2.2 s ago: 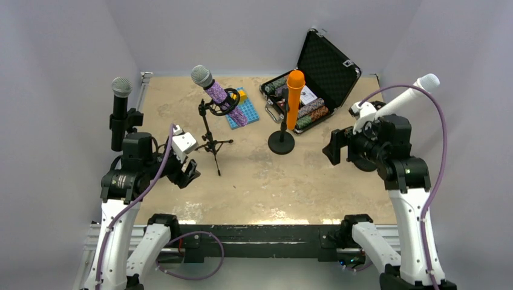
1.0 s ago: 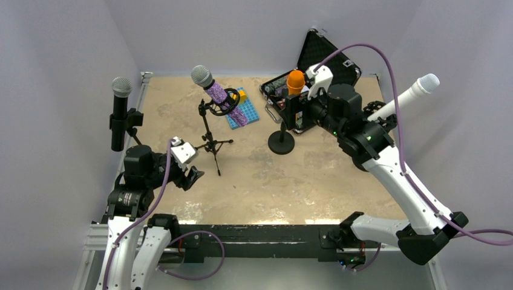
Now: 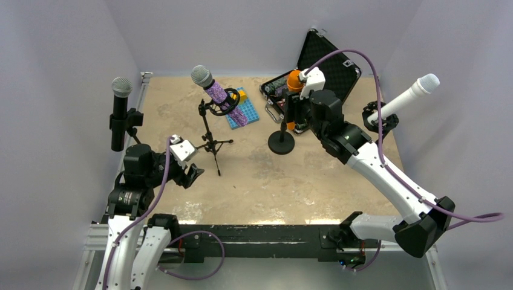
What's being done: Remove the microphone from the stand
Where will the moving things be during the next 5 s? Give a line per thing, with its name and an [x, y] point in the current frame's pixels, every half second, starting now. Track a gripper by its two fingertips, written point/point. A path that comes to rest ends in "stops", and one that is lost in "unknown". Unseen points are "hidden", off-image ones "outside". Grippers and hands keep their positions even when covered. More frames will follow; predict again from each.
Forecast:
orange microphone: [294, 99] [293, 103] [288, 127] [276, 136] [264, 140] [254, 144] [265, 146] stops
black round-base microphone stand: [282, 128] [281, 129] [274, 147] [265, 159] [256, 168] [249, 176] [251, 177] [251, 177] [251, 177] [254, 177] [257, 177]
robot's left gripper: [192, 155]/[204, 169] [191, 153]/[202, 169] [202, 152]/[208, 174] [207, 155]/[210, 178] [217, 144]/[220, 167] [219, 134]/[223, 159] [231, 140]/[232, 165] [249, 142]/[248, 165] [252, 145]/[252, 161] stops
robot's right gripper: [285, 105]/[301, 101] [286, 110]/[297, 105] [280, 143]/[286, 132] [264, 152]/[265, 139] [254, 155]/[253, 142] [251, 158]/[250, 145] [254, 165]/[254, 137] [259, 163]/[261, 136] [259, 160]/[261, 136] [256, 150]/[258, 139] [256, 146]/[257, 135]

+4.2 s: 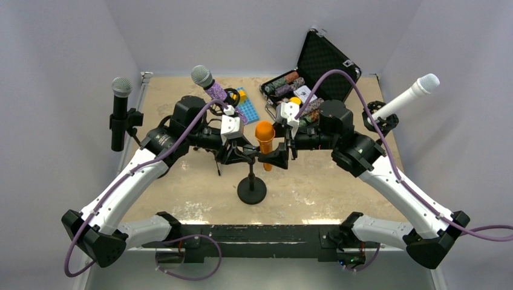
orange microphone: [266, 144] [267, 144] [267, 144] [268, 142] [271, 121] [298, 109] [319, 142] [330, 174] [333, 186] [329, 190] [327, 191]
black round-base microphone stand: [252, 176] [255, 177] [258, 177] [261, 178] stops
robot's left gripper: [252, 147]/[252, 159] [252, 148]/[252, 160] [253, 146]/[252, 163] [255, 151]/[255, 159] [255, 150]/[254, 160] [255, 138]/[255, 157] [253, 128]/[254, 151] [250, 119]/[255, 141] [248, 119]/[254, 141] [248, 122]/[253, 143] [237, 138]/[241, 162]
robot's right gripper: [258, 158]/[260, 137] [256, 149]/[258, 138] [256, 146]/[258, 136] [259, 148]/[260, 137] [259, 130]/[261, 117] [276, 98]/[282, 85] [312, 126]/[320, 119] [317, 167]/[324, 162] [322, 178]/[329, 173] [318, 181]/[335, 169] [320, 160]/[329, 137]

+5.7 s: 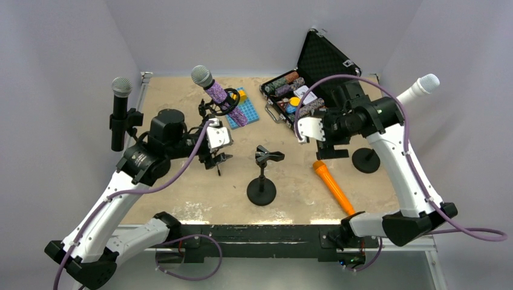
black round-base microphone stand: [263, 176] [263, 176] [263, 176] [263, 176] [269, 173] [276, 169] [277, 169] [270, 172] [264, 177] stops
robot's left gripper: [226, 131]/[232, 155] [225, 137]/[232, 160] [226, 138]/[233, 161] [227, 137]/[233, 160] [239, 153]/[239, 175] [270, 160]/[272, 177] [283, 165]/[284, 171] [274, 170]/[273, 175] [269, 176]/[268, 181] [269, 177]/[268, 182] [264, 166]/[262, 183]
robot's right gripper: [329, 153]/[324, 125] [286, 159]/[284, 125] [265, 162]/[263, 134] [266, 163]/[267, 148] [284, 157]/[285, 153] [303, 157]/[305, 154] [308, 154]/[310, 152] [305, 171]/[306, 166] [291, 170]/[296, 157] [288, 169]/[293, 153] [290, 163]/[290, 160]

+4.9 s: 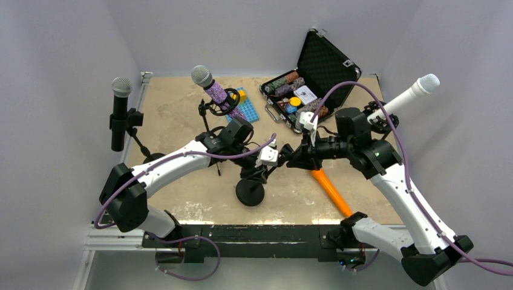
black round-base microphone stand: [264, 177] [273, 171] [275, 167] [275, 166] [273, 161] [269, 176] [267, 180] [265, 173] [263, 172] [264, 176] [264, 167]
robot's left gripper: [268, 176]/[267, 182] [262, 160]/[264, 176] [275, 163]/[277, 172] [277, 164]/[278, 171] [268, 150]/[271, 163] [267, 166]/[265, 179] [267, 184]/[267, 186] [262, 167]/[263, 170] [256, 162]/[257, 177] [267, 184]/[265, 192] [266, 164]/[268, 169]
robot's right gripper: [288, 162]/[288, 160] [300, 158]/[302, 156] [303, 151]/[305, 150] [302, 152]/[304, 151] [295, 143]/[297, 143] [297, 170]/[297, 166] [296, 170]/[296, 166] [293, 153]/[295, 152] [292, 157]/[293, 155] [293, 168]/[293, 165] [293, 149]/[295, 148]

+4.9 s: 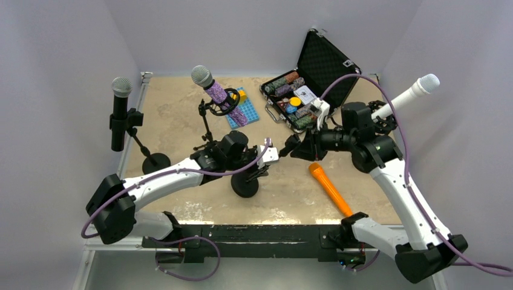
black round-base microphone stand: [264, 167] [266, 166] [267, 178] [265, 172] [265, 167] [265, 174] [268, 177] [273, 169] [276, 177] [276, 178] [279, 167]
robot's left gripper: [266, 168]/[268, 174] [256, 152]/[268, 168] [266, 167]/[263, 185] [269, 183]/[268, 188] [263, 164]/[268, 172] [263, 167]/[263, 183] [269, 180]/[269, 184] [274, 166]/[277, 175] [276, 158]/[272, 175] [279, 178]/[278, 182] [282, 159]/[285, 163]
robot's right gripper: [292, 153]/[294, 151] [291, 150]/[293, 149] [296, 164]/[297, 161] [297, 168]/[298, 165] [295, 149]/[298, 149] [297, 161]/[298, 158] [299, 162]/[300, 159] [304, 151]/[307, 150] [304, 167]/[304, 163] [303, 167]/[304, 163] [304, 149]/[307, 147]

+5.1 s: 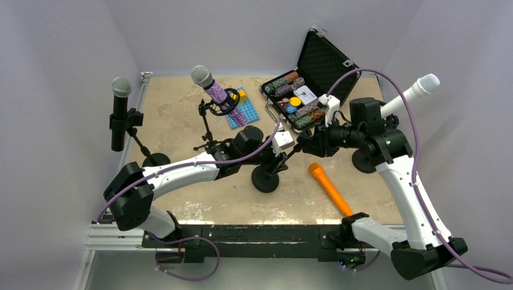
black round-base microphone stand: [281, 163] [287, 165] [279, 171] [277, 172] [276, 173] [277, 175] [281, 176] [285, 172] [280, 143] [277, 121] [273, 118]
robot's left gripper: [283, 157]/[287, 167] [266, 142]/[272, 157] [272, 119]/[279, 135] [285, 127]/[290, 143] [285, 134]/[288, 147] [281, 147]/[283, 159] [278, 155]/[280, 168] [262, 171]/[265, 184] [247, 176]/[248, 191] [239, 182]/[238, 198] [236, 182]/[236, 197]
robot's right gripper: [304, 149]/[307, 147] [305, 152]/[307, 149] [296, 158]/[297, 154] [291, 155]/[292, 152] [287, 158]/[287, 154] [286, 168]/[286, 164] [290, 175]/[290, 171] [293, 166]/[293, 162] [288, 137]/[290, 134] [281, 112]/[283, 109] [272, 109]/[286, 92]

